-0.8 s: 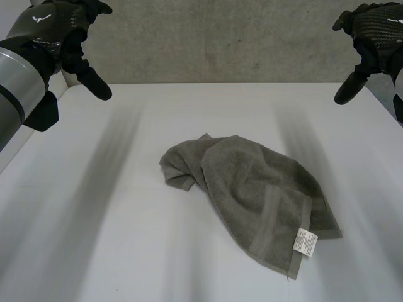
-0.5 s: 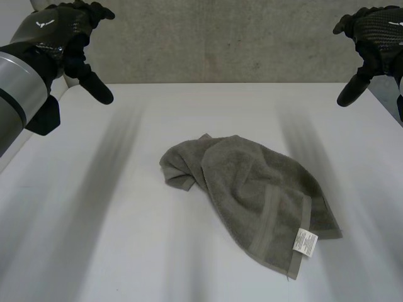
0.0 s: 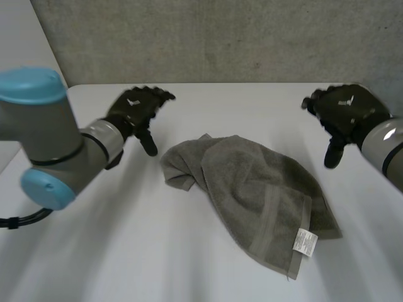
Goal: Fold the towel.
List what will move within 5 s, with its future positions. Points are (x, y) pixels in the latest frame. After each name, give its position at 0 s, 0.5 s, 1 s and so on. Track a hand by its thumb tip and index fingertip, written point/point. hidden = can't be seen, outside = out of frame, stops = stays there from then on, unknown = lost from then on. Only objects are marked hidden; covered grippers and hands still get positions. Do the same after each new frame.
gray towel: (254, 191) (254, 193) (241, 213) (240, 213) (239, 187) (224, 171) (214, 179) (213, 189) (213, 189) (210, 184) (206, 180)
left hand: (154, 154)/(174, 98) (165, 172)/(184, 142) (139, 264)/(180, 213) (147, 231)/(181, 185) (151, 177)/(172, 148) (143, 182)/(155, 161) (140, 195)/(152, 171) (139, 195)/(155, 168) (128, 208)/(144, 185) (116, 180)/(129, 158) (101, 161)/(112, 139)
right hand: (329, 166)/(303, 107) (304, 225)/(283, 167) (312, 213)/(283, 161) (287, 195)/(269, 158) (282, 135)/(269, 116) (282, 153)/(266, 137) (287, 201)/(268, 181) (297, 217)/(278, 197) (297, 217)/(279, 197) (309, 214)/(291, 178) (316, 212)/(300, 163)

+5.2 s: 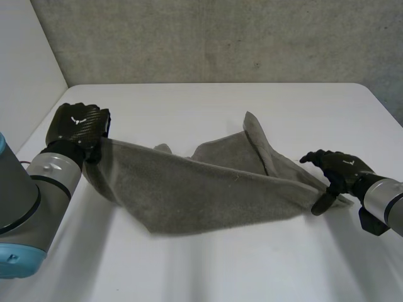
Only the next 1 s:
gray towel: (205, 181) (219, 161) (233, 142)
left hand: (94, 161)/(105, 139) (80, 121)/(90, 100) (65, 81)/(76, 60)
right hand: (315, 212)/(300, 162) (337, 156)/(321, 124) (359, 99)/(341, 86)

